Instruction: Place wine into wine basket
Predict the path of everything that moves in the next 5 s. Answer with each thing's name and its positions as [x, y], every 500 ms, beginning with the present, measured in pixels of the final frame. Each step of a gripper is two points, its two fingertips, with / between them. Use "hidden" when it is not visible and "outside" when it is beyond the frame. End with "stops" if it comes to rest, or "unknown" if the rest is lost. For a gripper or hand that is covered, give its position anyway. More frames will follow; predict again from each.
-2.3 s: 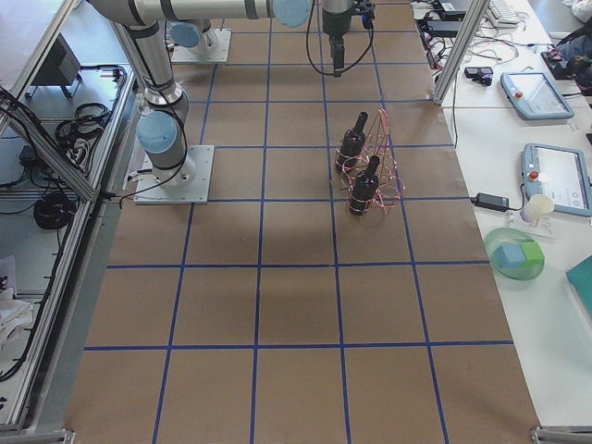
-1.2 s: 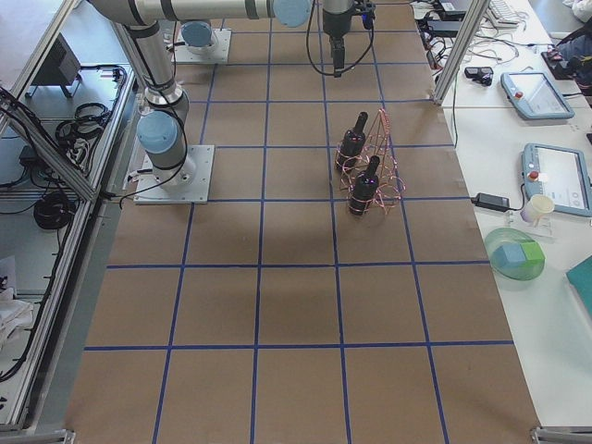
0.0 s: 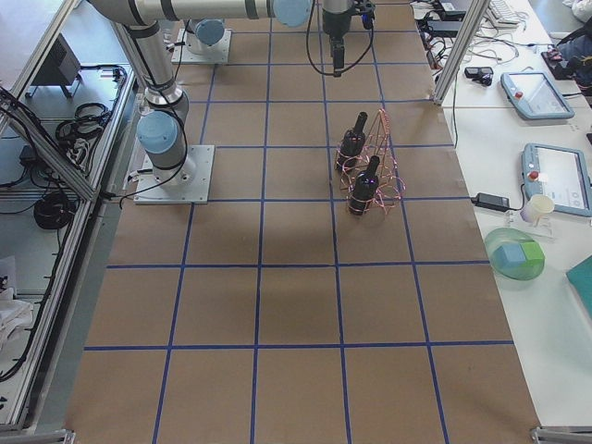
dark wine bottle: hidden hidden hidden hidden hidden hidden hidden hidden [302, 45] [298, 56] [294, 66]
robot's left gripper: outside outside outside outside outside outside outside outside [303, 11]/[302, 16] [294, 27]/[293, 32] [296, 35]/[295, 40]

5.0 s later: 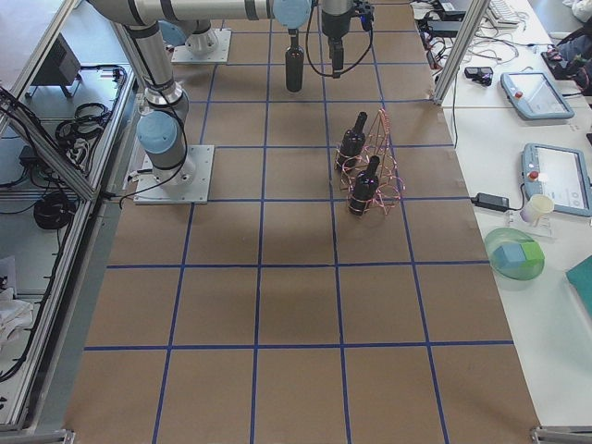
robot's left gripper: [296, 35]/[295, 40] [294, 39]/[294, 44] [293, 42]/[292, 47] [293, 43]/[291, 48] [293, 44]/[292, 49] [293, 44]/[292, 50] [301, 34]/[298, 45] outside/[312, 8] outside outside outside
robot's right gripper: [333, 58]/[336, 77] [333, 56]/[336, 74] [331, 54]/[334, 73] [327, 56]/[330, 74] [325, 57]/[328, 76] [324, 58]/[326, 77] [322, 60]/[324, 78] [322, 58]/[324, 77] [317, 45]/[318, 63] [302, 28]/[304, 44] [296, 28]/[297, 42]

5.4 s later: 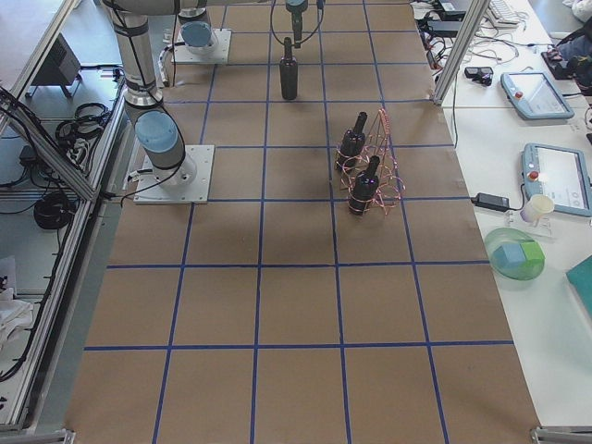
dark wine bottle: [289, 74] [289, 74] [289, 74] [289, 74] [289, 74] [289, 74] [288, 74] [288, 73] [288, 72] [288, 70] [298, 67]
robot's right gripper: [297, 33]/[297, 47] [294, 38]/[295, 52] [293, 43]/[294, 54] [293, 45]/[293, 56] [293, 50]/[293, 55] [292, 45]/[293, 56] [288, 46]/[288, 58] [288, 47]/[288, 57] [287, 46]/[287, 55] [286, 46]/[286, 51] [295, 41]/[295, 46]

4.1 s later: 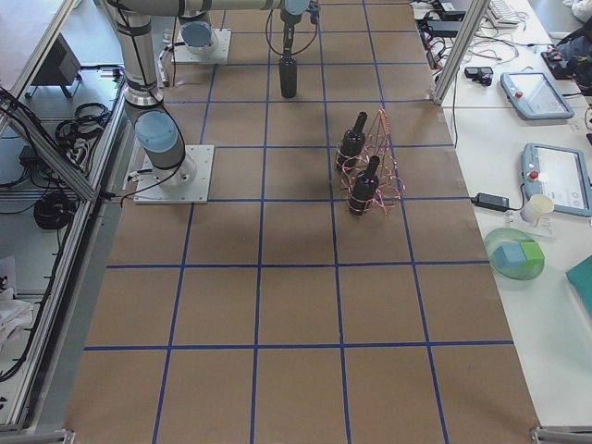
dark wine bottle: [288, 72] [288, 70] [302, 67] [306, 82] [313, 98] [322, 113] [331, 127] [344, 138] [353, 143] [356, 146] [360, 149]
robot's right gripper: [286, 47]/[286, 54] [287, 45]/[287, 50] [299, 40]/[300, 46] [306, 52]/[309, 58] [305, 74]/[310, 81] [316, 98]/[321, 105] [337, 109]/[343, 115] [345, 115]/[352, 121] [351, 117]/[358, 123] [356, 122]/[363, 128] [358, 125]/[365, 131]

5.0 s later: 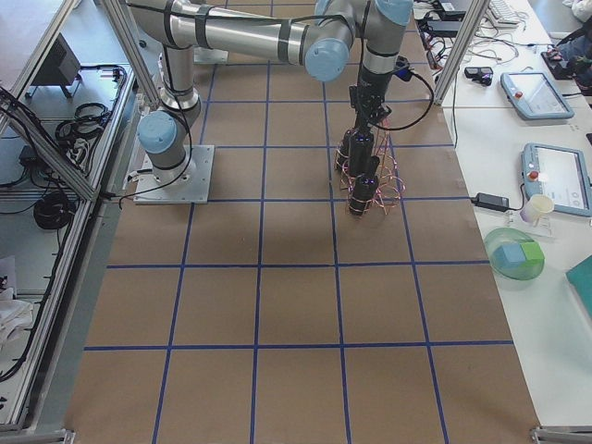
dark wine bottle: [360, 149] [359, 151] [359, 153] [358, 154] [358, 155] [357, 156] stops
robot's right gripper: [359, 124]/[365, 131] [358, 124]/[365, 130] [359, 128]/[366, 134] [359, 129]/[366, 135] [359, 130]/[366, 137] [359, 132]/[365, 138] [358, 134]/[365, 140] [355, 133]/[365, 142] [349, 113]/[369, 130] [343, 89]/[355, 108] [334, 66]/[334, 86]

